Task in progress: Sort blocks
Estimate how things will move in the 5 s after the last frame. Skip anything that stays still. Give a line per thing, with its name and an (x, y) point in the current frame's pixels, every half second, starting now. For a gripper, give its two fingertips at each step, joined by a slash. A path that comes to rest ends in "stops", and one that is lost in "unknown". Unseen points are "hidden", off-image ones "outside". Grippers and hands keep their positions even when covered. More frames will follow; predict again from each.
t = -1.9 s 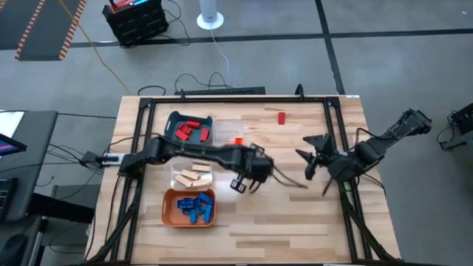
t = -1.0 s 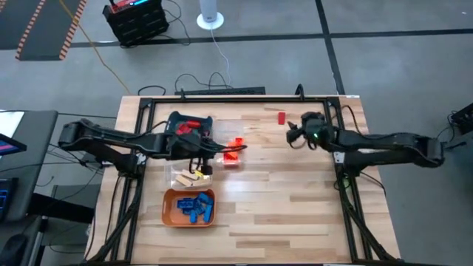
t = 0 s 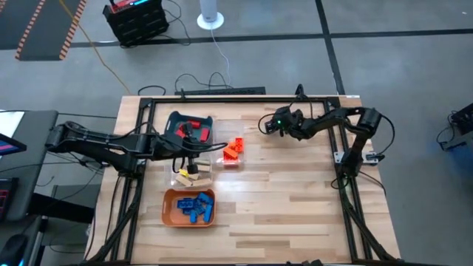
robot's left gripper: (211, 146)/(211, 146) (209, 144)/(209, 144) (204, 142)/(204, 142) (204, 143)/(204, 143) (203, 144)/(203, 144) (202, 143)/(202, 143) (200, 141)/(200, 141) (201, 142)/(201, 142) stops
robot's right gripper: (272, 120)/(282, 117) (274, 122)/(275, 121) (272, 128)/(272, 128) (268, 125)/(274, 122) (264, 123)/(274, 120) (264, 129)/(265, 129) (260, 132)/(260, 132) (259, 132)/(260, 131) (256, 134)/(263, 128) (255, 152)/(255, 151) (256, 183)/(256, 183)

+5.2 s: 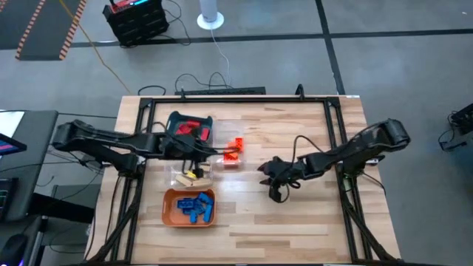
red block: hidden hidden (269, 171) (269, 171) (268, 171) (266, 171) (253, 163) (239, 154) hidden hidden (185, 129)
robot's left gripper: (215, 150)/(215, 150) (249, 168)/(248, 173) (266, 166)/(262, 175) (270, 163)/(267, 172) (268, 164)/(265, 173) (267, 170)/(265, 175) (265, 164)/(263, 170) (242, 151)/(240, 157) (216, 138)/(215, 144) (191, 123)/(193, 128) (186, 117)/(189, 126)
robot's right gripper: (257, 185)/(257, 184) (288, 169)/(288, 169) (294, 164)/(294, 164) (298, 161)/(298, 161) (297, 160)/(297, 160) (297, 160)/(297, 160) (298, 159)/(298, 159) (298, 150)/(298, 150) (298, 142)/(298, 142) stops

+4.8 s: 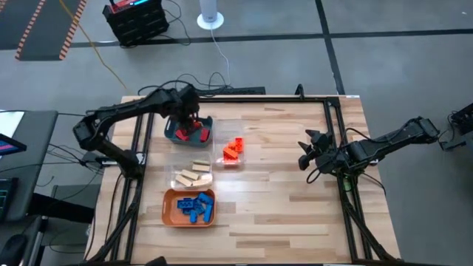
robot's left gripper: (185, 115)/(189, 122) (196, 120)/(199, 129) (214, 140)/(215, 149) (212, 161)/(212, 171) (199, 167)/(200, 175) (185, 172)/(184, 181) (175, 187)/(170, 196) stops

